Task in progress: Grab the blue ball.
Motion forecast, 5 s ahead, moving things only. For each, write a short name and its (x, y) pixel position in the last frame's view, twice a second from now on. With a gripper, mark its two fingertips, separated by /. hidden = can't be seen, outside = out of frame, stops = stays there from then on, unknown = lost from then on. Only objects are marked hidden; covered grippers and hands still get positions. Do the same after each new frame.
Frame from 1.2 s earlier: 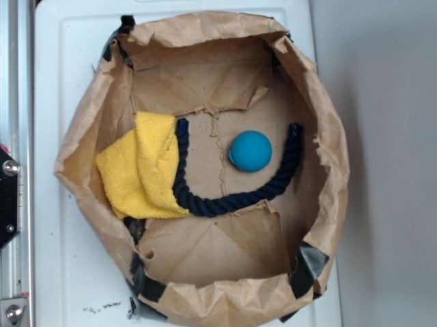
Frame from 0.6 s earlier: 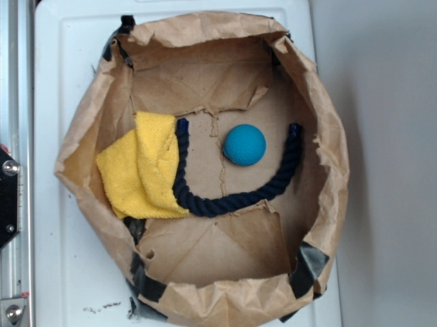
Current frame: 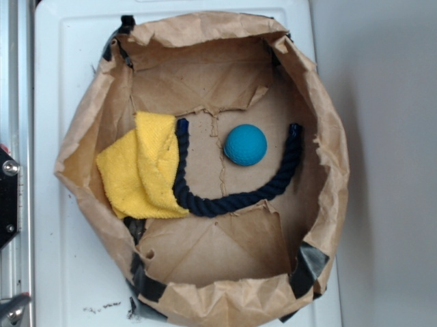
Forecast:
black robot gripper: outside (124, 223)/(126, 136) (193, 183)/(195, 109) (211, 185)/(213, 114) (229, 187)/(230, 119) (236, 187)/(238, 119) (234, 188)/(235, 119) (237, 182)/(239, 113) (247, 168)/(251, 101) (253, 162)/(258, 96) (243, 169)/(249, 104)

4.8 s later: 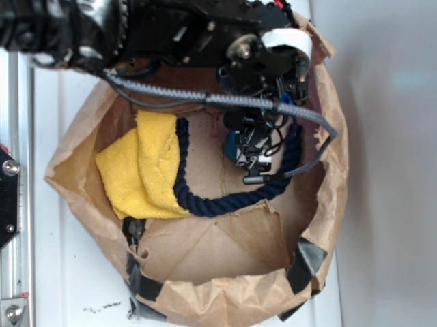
blue ball: (245, 144) (239, 150) (249, 149) (258, 146) (250, 143) (247, 143) (247, 144) (248, 144) (249, 144) hidden hidden
black robot gripper: (255, 162)/(261, 97) (226, 177)/(233, 112) (203, 185)/(210, 121) (217, 183)/(222, 122) (218, 188)/(223, 123) (218, 191)/(224, 126) (217, 193)/(223, 128) (215, 195)/(221, 130) (221, 192)/(227, 128) (240, 183)/(246, 121) (259, 174)/(265, 114)

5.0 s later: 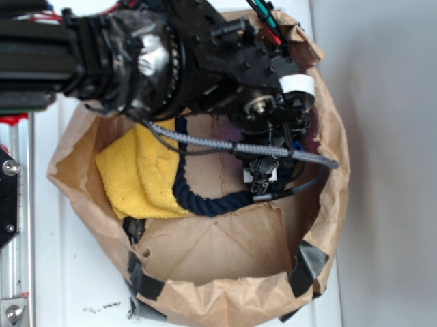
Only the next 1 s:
black robot gripper: (259, 174)/(265, 114) (261, 167)/(266, 121) (203, 191)/(210, 146)

